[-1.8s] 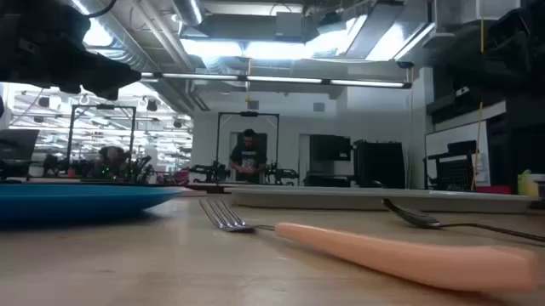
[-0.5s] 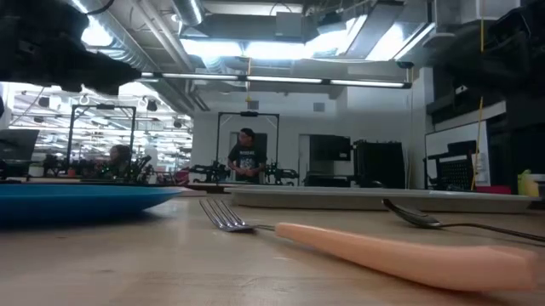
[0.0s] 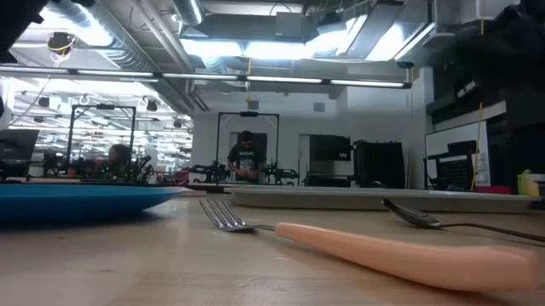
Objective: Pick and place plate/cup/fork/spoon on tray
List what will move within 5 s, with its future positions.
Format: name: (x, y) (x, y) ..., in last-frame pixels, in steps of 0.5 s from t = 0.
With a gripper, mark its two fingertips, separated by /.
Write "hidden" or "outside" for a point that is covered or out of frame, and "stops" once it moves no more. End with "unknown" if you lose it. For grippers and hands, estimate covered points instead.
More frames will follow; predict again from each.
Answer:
blue plate: (49, 203) (49, 203) (49, 203) (49, 203) (49, 203) (49, 203) (49, 203) (61, 200) (152, 93) (309, 105) (338, 167)
robot's left gripper: outside (141, 4)/outside outside (149, 61)/(140, 53) (86, 140)/(82, 134) (93, 181)/(91, 177) (88, 187)/(86, 181) (73, 197)/(70, 193) (143, 99)/(143, 99) (252, 95)/(252, 95) (283, 151)/(284, 150)
robot's right gripper: (458, 41)/(452, 47) (465, 48)/(458, 52) outside outside outside outside outside outside outside outside outside

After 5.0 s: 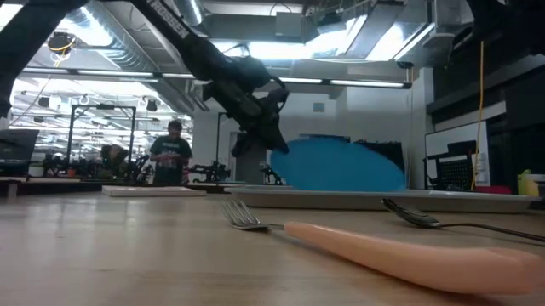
blue plate: (338, 167) (336, 177) (335, 187) (334, 193) stops
robot's left gripper: (283, 151)/(284, 150) (276, 157)/(279, 154) (271, 162)/(273, 159) (272, 152)/(274, 150) (187, 106)/(188, 104) (153, 113)/(151, 110) (150, 112)/(147, 109) (156, 89)/(153, 85) (156, 90)/(153, 86) (136, 78)/(131, 74) (144, 75)/(140, 72)
robot's right gripper: outside outside outside outside outside outside outside outside outside (467, 13)/(463, 21) (508, 59)/(500, 65)

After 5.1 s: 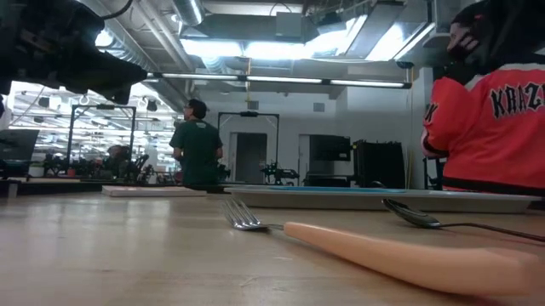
robot's right gripper: (492, 61)/(484, 67) (535, 69)/(521, 76) outside/(539, 77) outside outside/(533, 57) (522, 57)/(511, 63) (522, 59)/(511, 64) (522, 65)/(511, 70) (516, 55)/(505, 61) (514, 33)/(503, 39) outside

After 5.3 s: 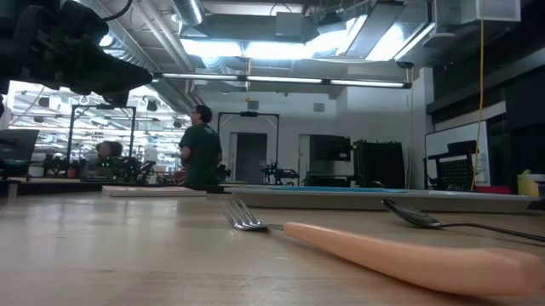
robot's right gripper: outside outside outside/(539, 4) (540, 40)/(536, 48) outside outside outside outside outside outside outside

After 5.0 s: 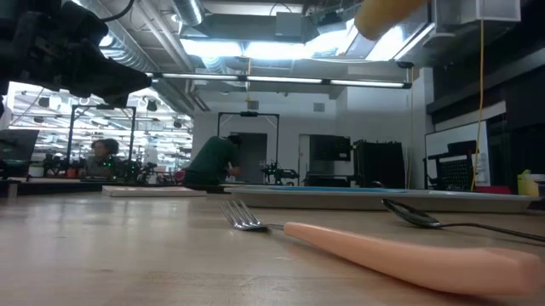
yellow cup: (392, 6) (424, 83) (407, 149) (411, 167) (414, 169) (411, 168) (410, 173) (406, 173) stops
robot's right gripper: outside (430, 74)/(430, 74) (411, 143)/(411, 143) (416, 164)/(417, 164) (418, 166)/(419, 166) (415, 165)/(416, 165) (412, 163)/(417, 163) (395, 143)/(400, 143) (378, 93)/(380, 100) (391, 42)/(391, 57) outside

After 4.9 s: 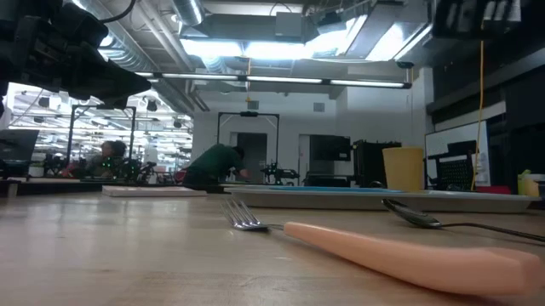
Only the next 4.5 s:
metal spoon: (470, 224) (470, 224) (470, 224) (469, 224) (468, 224) (465, 206) (460, 139) (475, 162) (467, 184) (460, 192)
robot's right gripper: outside (476, 144)/(479, 152) (457, 201)/(461, 202) (454, 224)/(458, 224) (457, 241)/(462, 240) (442, 219)/(443, 219) (437, 127)/(437, 127) (465, 164)/(466, 164) (455, 183)/(455, 183) (456, 198)/(459, 197)

